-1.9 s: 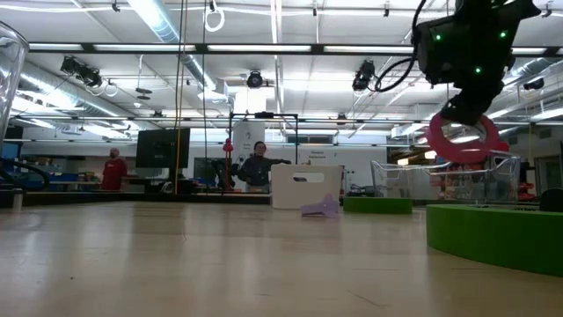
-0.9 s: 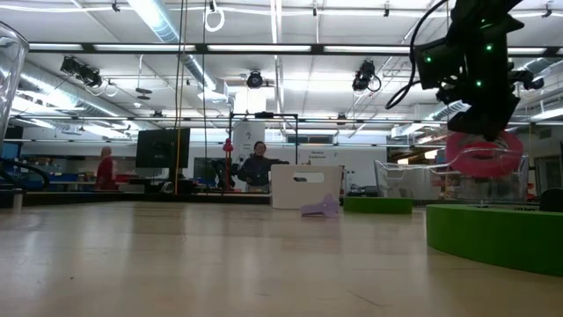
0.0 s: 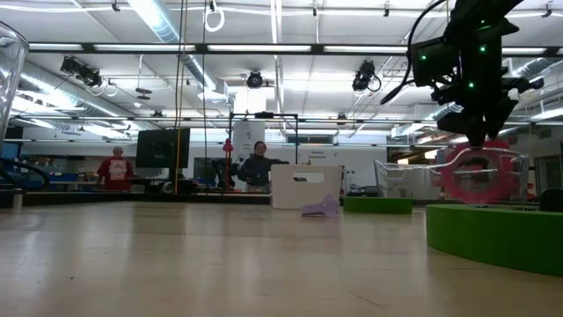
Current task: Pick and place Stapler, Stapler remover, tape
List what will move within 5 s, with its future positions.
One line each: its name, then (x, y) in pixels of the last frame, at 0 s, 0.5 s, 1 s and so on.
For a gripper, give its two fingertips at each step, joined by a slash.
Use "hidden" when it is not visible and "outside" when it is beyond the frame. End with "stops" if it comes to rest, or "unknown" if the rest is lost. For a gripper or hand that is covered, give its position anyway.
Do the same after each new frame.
robot's right gripper: (476, 149)/(492, 137) (471, 145)/(490, 134) (409, 100)/(423, 103) (380, 82)/(379, 90) (372, 139)/(369, 139) (375, 178)/(371, 178) (371, 194)/(371, 191) (370, 207)/(370, 204) (370, 213)/(372, 211) (370, 212)/(371, 211) (369, 205)/(370, 204)

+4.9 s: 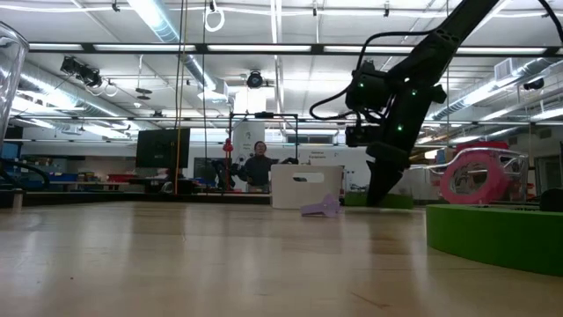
pink tape roll: (474, 178) (474, 178) (474, 178) (474, 178) (474, 178) (474, 178) (474, 178) (474, 178) (474, 178) (464, 181) (447, 186)
green tape roll: (379, 201) (384, 190) (387, 172) (394, 133) (425, 120) (441, 131) (434, 138) (429, 138) (416, 161) (410, 183) (414, 194)
robot's right gripper: (368, 206)/(370, 205) (371, 200)/(372, 200) (380, 171)/(380, 173) (371, 116)/(372, 119) (418, 130)/(421, 129) (421, 136)/(424, 136) (407, 133)/(411, 136) (403, 130)/(408, 134) (402, 129)/(411, 135) (398, 126)/(412, 137) (393, 117)/(405, 132)

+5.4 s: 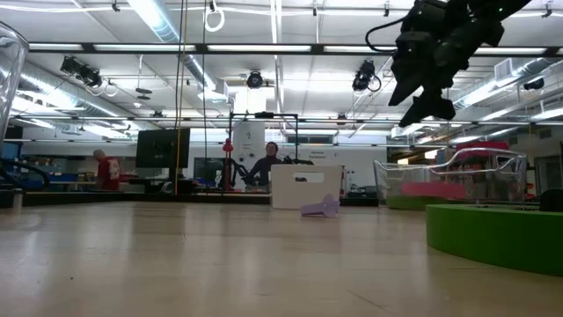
robot's left gripper: outside outside outside outside (295, 69)/(292, 50) (319, 131)/(318, 122) (317, 179)/(315, 176) (324, 200)/(325, 202) (323, 211)/(327, 213) stops
robot's right gripper: (390, 106)/(400, 125) (379, 55)/(379, 84) (381, 37)/(375, 59) (375, 38)/(371, 56) outside outside outside outside stops

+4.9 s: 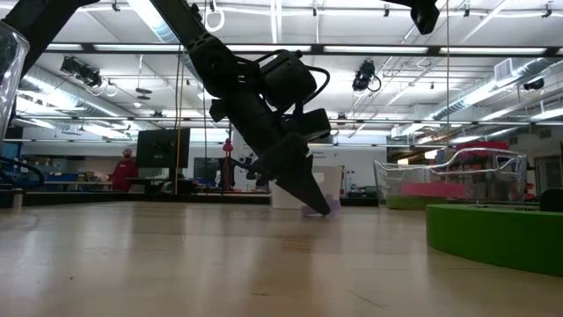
purple staple remover: (323, 207) (326, 173) (316, 130) (297, 133) (288, 144) (288, 156) hidden hidden hidden hidden hidden
robot's left gripper: (324, 212)/(325, 212) (330, 178)/(331, 177) (319, 128)/(322, 127) (297, 134)/(301, 133) (288, 145)/(292, 144) (288, 157)/(292, 156) (286, 157)/(293, 156) (286, 152)/(297, 148) (299, 97)/(307, 87) (299, 31)/(302, 10) (268, 28)/(269, 8)
robot's right gripper: outside outside outside outside outside outside/(377, 3) outside/(377, 3) outside/(377, 3) outside/(378, 7) outside (400, 34)/(393, 69)

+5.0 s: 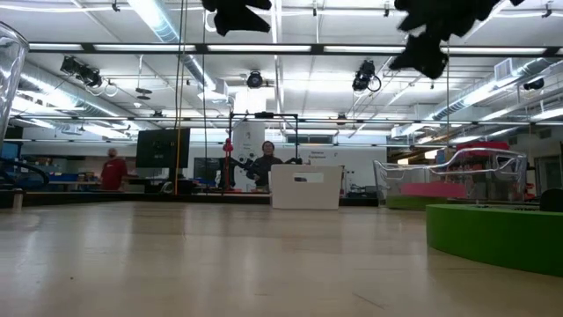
green tape roll: (515, 239) (515, 239) (515, 239) (515, 239) (515, 239) (515, 239) (510, 237) (514, 230) (521, 221) (495, 161) (475, 139)
black staple remover: (542, 222) (542, 222) (542, 222) (542, 222) (542, 222) (542, 222) (538, 222) (537, 223) hidden (529, 225) (529, 225)
robot's right gripper: (400, 34)/(393, 69) (444, 91)/(409, 115) (481, 100)/(416, 121) (502, 149)/(424, 162) (491, 207)/(418, 206) (484, 224)/(414, 216) (474, 227)/(421, 221) (463, 225)/(446, 223) (470, 223)/(452, 223) (434, 183)/(420, 184) (375, 114)/(370, 117)

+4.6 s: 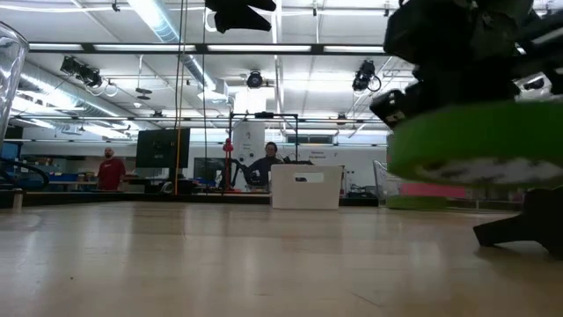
green tape roll: (488, 146) (472, 138) (455, 129) (439, 121) (454, 126) (461, 129) (463, 140) (470, 164) (474, 173) stops
robot's left gripper: (270, 27)/(274, 10) (270, 27)/(274, 9) (266, 19)/(269, 0) (262, 8)/outside stops
robot's right gripper: (419, 165)/(407, 167) (373, 110)/(371, 113) (398, 110)/(399, 112) (437, 119)/(439, 118) (456, 120)/(460, 117) (469, 124)/(473, 121) (472, 136)/(476, 133) (467, 140)/(474, 136) (461, 142)/(478, 135) (433, 123)/(450, 125) (407, 93)/(417, 104)

